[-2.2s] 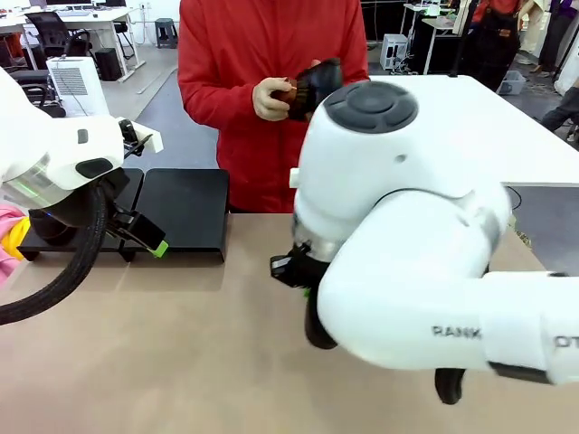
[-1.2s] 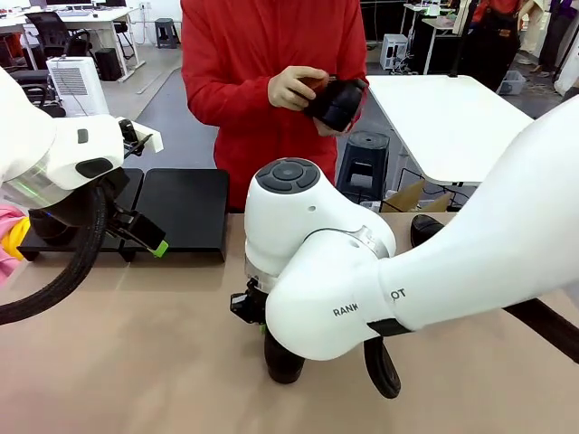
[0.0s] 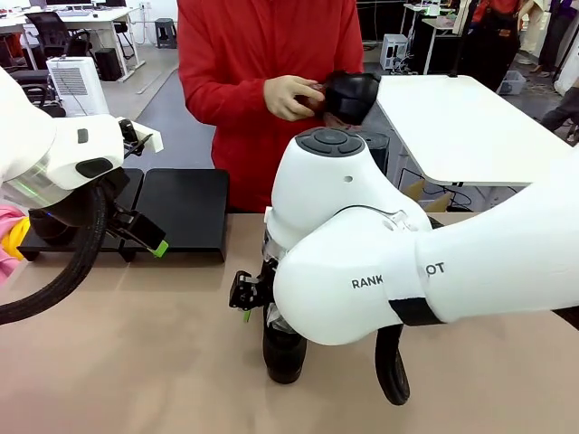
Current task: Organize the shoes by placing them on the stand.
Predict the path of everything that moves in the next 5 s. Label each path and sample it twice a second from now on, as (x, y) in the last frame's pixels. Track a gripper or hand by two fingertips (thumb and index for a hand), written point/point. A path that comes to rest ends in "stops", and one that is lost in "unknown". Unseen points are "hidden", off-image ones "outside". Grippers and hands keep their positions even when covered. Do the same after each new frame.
black leather shoe: (286, 321) (286, 321) (286, 321) (286, 321) (286, 321) (286, 321) (285, 321) (273, 311) (244, 287) (166, 233) (110, 202)
black leather shoe: (349, 98) (361, 95) (360, 92) (350, 79) (349, 107) (354, 114) (353, 107) (364, 100) (368, 93) (374, 90) (365, 98)
brown shoe brush: (312, 98) (317, 100) (289, 95) (314, 89) (303, 112) (318, 106) (332, 89) (327, 98) (333, 96) (327, 95) (320, 95)
hand on the left: (321, 85)/(324, 99) (323, 86)/(328, 102) (290, 82)/(294, 95) (319, 73)/(327, 88) (317, 95)/(305, 110) (331, 87)/(321, 102) (350, 66)/(341, 80) (340, 77)/(335, 91) (338, 79)/(344, 94) (329, 79)/(336, 92) (329, 79)/(322, 96)
hand on the right: (356, 80)/(357, 127) (357, 76)/(363, 122) (355, 69)/(371, 122) (346, 65)/(356, 105) (365, 72)/(382, 109) (374, 71)/(389, 106) (372, 72)/(389, 108) (374, 75)/(392, 111) (371, 73)/(377, 117) (374, 71)/(385, 116) (377, 76)/(387, 122)
robot's left gripper: (161, 250)/(121, 231) (161, 250)/(122, 231) (224, 298)/(179, 278) (279, 336)/(228, 329) (281, 318)/(233, 314) (280, 323)/(238, 319) (272, 325)/(254, 322) (268, 324)/(266, 324) (243, 299)/(241, 299) (131, 233)/(129, 233) (85, 208)/(83, 208)
robot's right gripper: (299, 321)/(248, 315) (298, 316)/(247, 310) (382, 286)/(332, 269) (392, 289)/(343, 270) stops

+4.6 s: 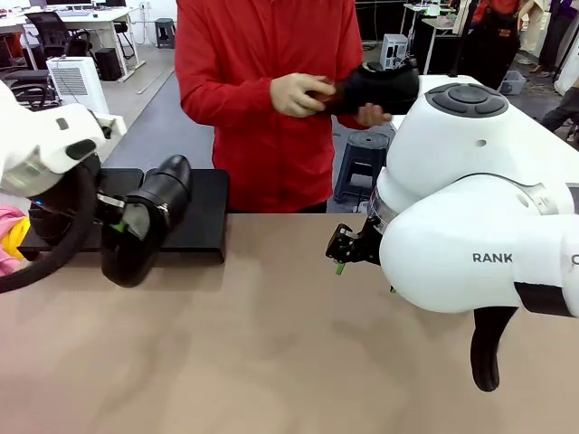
black leather shoe: (147, 221) (100, 197) (104, 193) (105, 189) (104, 193) (103, 196) stops
black leather shoe: (375, 89) (362, 100) (353, 108) (353, 113) (342, 119) (352, 113) (362, 106) (360, 111) (351, 131) (382, 141) hidden
brown shoe brush: (325, 95) (318, 95) (327, 92) (325, 100) (344, 87) (316, 102) (289, 117) (264, 130) (250, 138) (267, 138) (283, 143)
hand on the left: (327, 79)/(334, 91) (329, 80)/(318, 98) (343, 72)/(331, 88) (345, 82)/(333, 97) (368, 68)/(356, 82) (331, 86)/(327, 102) (294, 103)/(298, 122) (263, 119)/(271, 139) (249, 128)/(256, 150) (266, 128)/(272, 148) (283, 132)/(286, 154)
hand on the right: (375, 71)/(388, 116) (378, 77)/(387, 124) (368, 80)/(387, 123) (374, 79)/(390, 113) (369, 84)/(378, 118) (375, 84)/(383, 123) (381, 85)/(388, 127) (357, 88)/(372, 136) (317, 100)/(345, 146) (391, 126)/(400, 134) outside
robot's left gripper: (117, 224)/(115, 224) (79, 205)/(77, 205) (82, 200)/(81, 201) (85, 196)/(84, 196) (85, 202)/(82, 202) (92, 192)/(69, 193) (91, 172)/(61, 173) (94, 181)/(66, 181) (105, 171)/(77, 171) (134, 151)/(103, 146) (186, 226)/(156, 221)

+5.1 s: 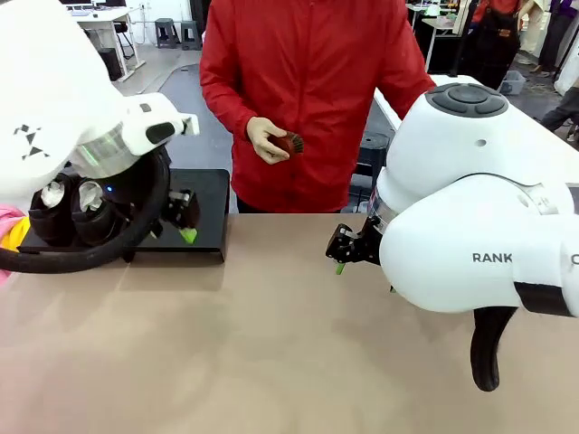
brown shoe brush: (286, 144) (289, 148) (282, 147) (264, 140) (250, 137) (249, 142) (256, 144) stops
hand on the left: (287, 133)/(289, 156) (289, 137)/(291, 160) (281, 137)/(284, 160) (263, 131)/(269, 153) (247, 128)/(255, 150) (247, 135)/(253, 157) (252, 137)/(257, 160) stops
hand on the right: outside outside outside (323, 193)/(327, 197) (326, 197)/(333, 203) (326, 201)/(334, 207) (328, 202)/(335, 209) (330, 203)/(337, 211) stops
robot's left gripper: (191, 235)/(162, 230) (187, 255)/(160, 249) (195, 259)/(167, 251) stops
robot's right gripper: (391, 288)/(341, 269) (391, 288)/(341, 269) (413, 249)/(363, 241) (416, 238)/(367, 235) (444, 239)/(395, 240) (458, 232)/(411, 240) (459, 241)/(417, 249) (455, 259)/(415, 265) (447, 267)/(422, 270) (440, 266)/(435, 267) (435, 256)/(432, 256)

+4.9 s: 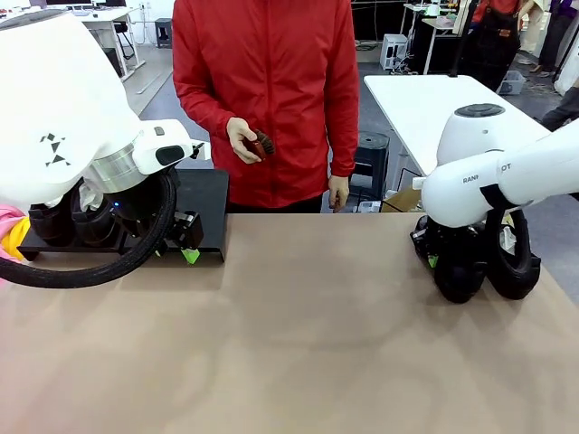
black leather shoe: (451, 258) (447, 230) (451, 240) (451, 244) (451, 248) stops
robot's right gripper: (437, 263)/(433, 263) (428, 220)/(424, 220) (435, 247)/(431, 247) (434, 247)/(430, 248) (434, 256)/(430, 256) (437, 258)/(433, 258) (440, 254)/(430, 256) (456, 241)/(424, 243) (488, 222)/(443, 220) (482, 239)/(444, 235) (478, 242)/(456, 241)

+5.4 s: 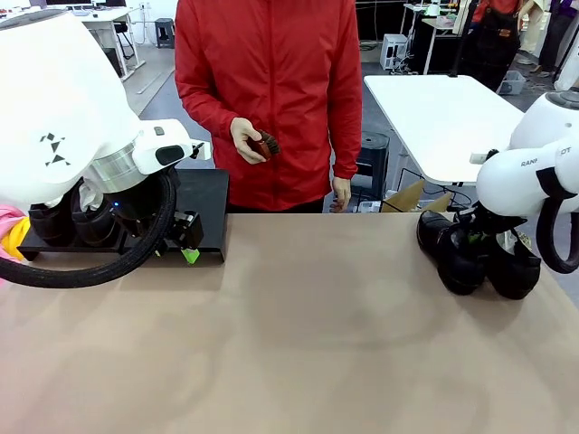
black leather shoe: (452, 251) (451, 252) (440, 248) (429, 243) (410, 244) (394, 252) (348, 265) (331, 288) (324, 312) (322, 317) (322, 317)
robot's right gripper: (476, 239)/(471, 239) (465, 244)/(463, 244) (464, 245)/(462, 245) (471, 230)/(469, 230) (428, 229)/(426, 229) (426, 236)/(424, 236) (366, 243)/(364, 242) (333, 284)/(331, 284) (337, 299)/(331, 299) (368, 293)/(339, 289) (457, 291)/(406, 279)

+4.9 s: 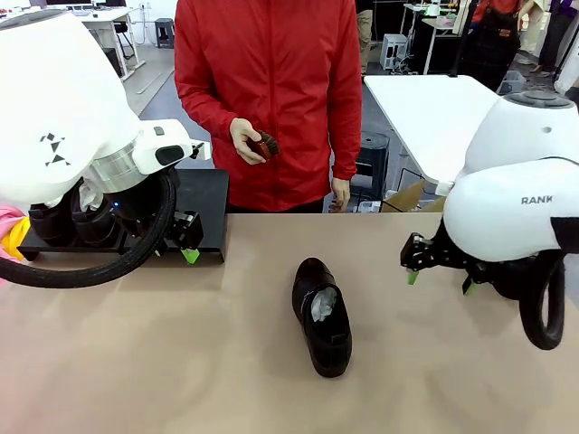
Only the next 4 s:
robot's left gripper: (194, 258)/(166, 251) (194, 258)/(166, 251) (205, 263)/(178, 254) (317, 277)/(283, 273) (341, 274)/(306, 272) (366, 302)/(331, 304) (366, 298)/(335, 304) (367, 306)/(338, 311) (352, 316)/(338, 318)
robot's right gripper: (459, 292)/(409, 280) (426, 289)/(377, 278) (484, 282)/(432, 263) (531, 296)/(477, 271) (530, 289)/(477, 265) stops

